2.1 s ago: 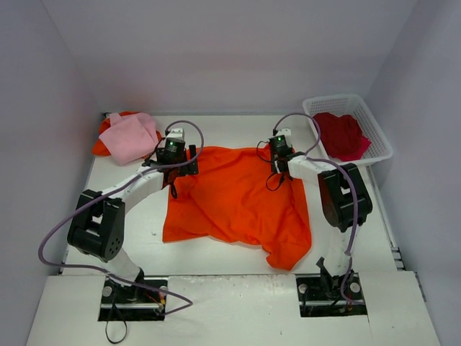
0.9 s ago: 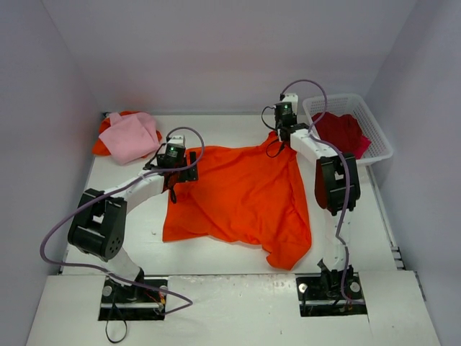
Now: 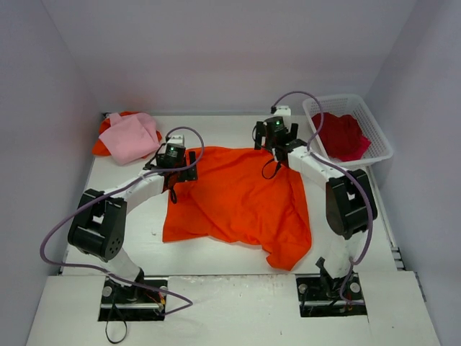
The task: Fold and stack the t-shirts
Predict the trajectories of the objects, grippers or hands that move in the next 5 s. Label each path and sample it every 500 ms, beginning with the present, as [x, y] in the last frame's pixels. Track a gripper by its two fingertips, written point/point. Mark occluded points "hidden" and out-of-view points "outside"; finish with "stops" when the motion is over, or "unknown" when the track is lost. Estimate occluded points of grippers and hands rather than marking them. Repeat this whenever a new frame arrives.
orange t-shirt: [242, 198] [242, 198] [240, 198] [238, 197] [234, 195] stops
robot's left gripper: [171, 175]/[193, 173] [176, 168]/[196, 166] [168, 164]/[188, 161] [166, 162]/[184, 158] [169, 162]/[186, 158] [165, 158]/[183, 154] [159, 161]/[176, 156] [165, 162]/[181, 155] [170, 161]/[181, 156] [171, 161]/[180, 157] [174, 161]/[177, 159]
robot's right gripper: [261, 142]/[284, 143] [243, 179]/[264, 179] [240, 187]/[259, 186] [234, 186]/[253, 185] [230, 184]/[250, 183] stops

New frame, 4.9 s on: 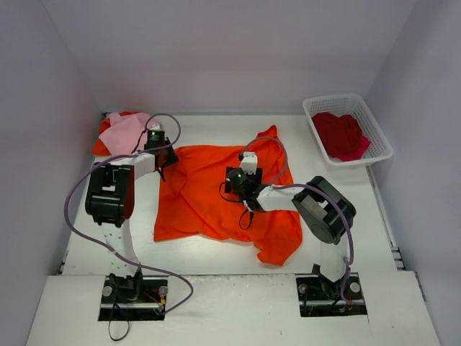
robot's left gripper: [174, 161]/[178, 159] [173, 149]/[176, 148] [168, 144]/[177, 140] [167, 156]/[179, 151] [161, 160]/[172, 154] [161, 162]/[172, 156] [164, 158]/[173, 152] [168, 155]/[171, 153] [169, 155]/[172, 153] [170, 145]/[171, 144] [169, 136]/[170, 135]

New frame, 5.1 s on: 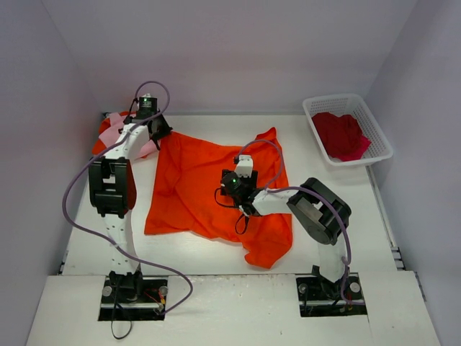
orange t-shirt: [225, 193] [221, 192] [225, 199] [228, 205] [230, 209] [230, 209] [229, 209] [224, 207] [219, 206] [215, 206] [214, 208]
robot's left gripper: [169, 135]/[170, 134] [165, 137]/[176, 131] [164, 139]/[180, 129] [200, 144]/[218, 136] [213, 185]/[232, 178] [218, 187]/[236, 179] [212, 179]/[229, 169] [203, 172]/[219, 161] [191, 173]/[206, 160] [180, 178]/[195, 165] [178, 181]/[192, 167]
robot's right gripper: [227, 186]/[245, 187] [225, 188]/[243, 188] [224, 188]/[242, 188] [226, 199]/[250, 198] [235, 199]/[261, 199] [246, 205]/[272, 207] [252, 207]/[277, 211] [256, 211]/[281, 216] [261, 210]/[286, 216] [270, 210]/[295, 218] [264, 203]/[289, 211]

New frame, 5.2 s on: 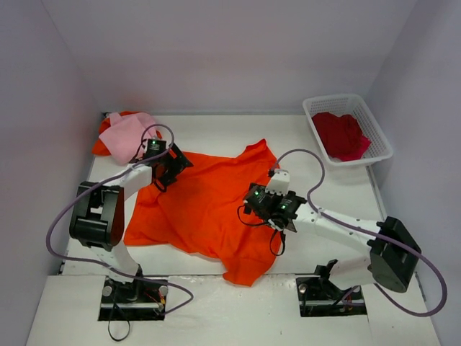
robot's left gripper: [177, 179]/[191, 165] [180, 166]/[194, 152] [181, 162]/[196, 149] [174, 160]/[189, 147] [172, 155]/[187, 143] [171, 153]/[187, 142] [173, 156]/[189, 144] [173, 158]/[189, 146] stops
robot's right gripper: [252, 205]/[278, 211] [228, 218]/[254, 219] [224, 231]/[249, 231] [221, 235]/[246, 235] [219, 243]/[245, 243] [221, 247]/[247, 249] [223, 239]/[250, 241] [244, 182]/[270, 188] [252, 172]/[274, 177] [250, 175]/[271, 178] [262, 165]/[284, 168]

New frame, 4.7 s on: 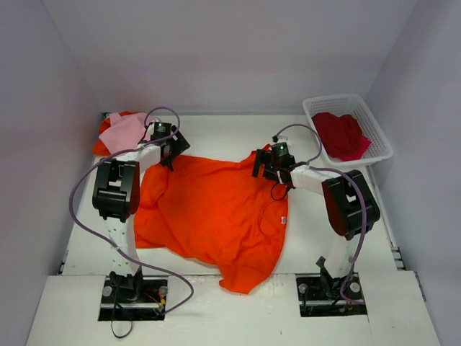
orange t-shirt: [214, 213] [224, 206] [226, 204] stops
robot's left gripper: [172, 160]/[187, 148] [172, 160]/[187, 148] [171, 160]/[187, 148] [162, 151]/[178, 137] [164, 192]/[182, 179] [157, 176]/[175, 162] [148, 173]/[164, 159] [148, 162]/[165, 149] [149, 162]/[165, 149] [146, 162]/[162, 150] [146, 164]/[162, 152]
robot's right gripper: [254, 172]/[275, 176] [262, 160]/[283, 163] [263, 161]/[285, 163] [239, 158]/[265, 157] [249, 190]/[275, 192] [267, 164]/[292, 168] [275, 154]/[299, 159] [280, 151]/[304, 157] [279, 152]/[302, 157] [277, 139]/[298, 144] [269, 143]/[287, 146]

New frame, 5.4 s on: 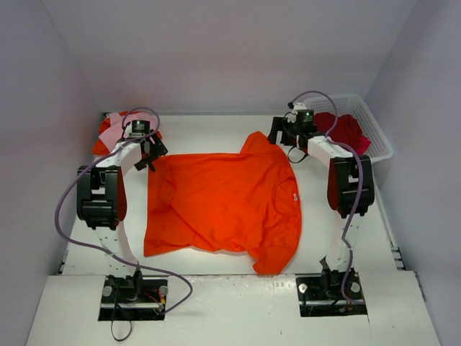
robot's left gripper: [147, 166]/[163, 155] [146, 166]/[163, 157] [148, 167]/[165, 158] [147, 164]/[163, 155] [150, 162]/[158, 158] [153, 162]/[156, 160] [155, 162]/[157, 161] [155, 159]/[156, 158] [160, 157]/[161, 156] stops
robot's right gripper: [268, 139]/[287, 140] [265, 146]/[283, 146] [263, 145]/[282, 144] [264, 145]/[282, 144] [264, 147]/[281, 147] [264, 148]/[277, 147] [267, 149]/[271, 148] [271, 148]/[272, 148] [267, 148]/[282, 147] [264, 141]/[282, 139] [260, 142]/[276, 140]

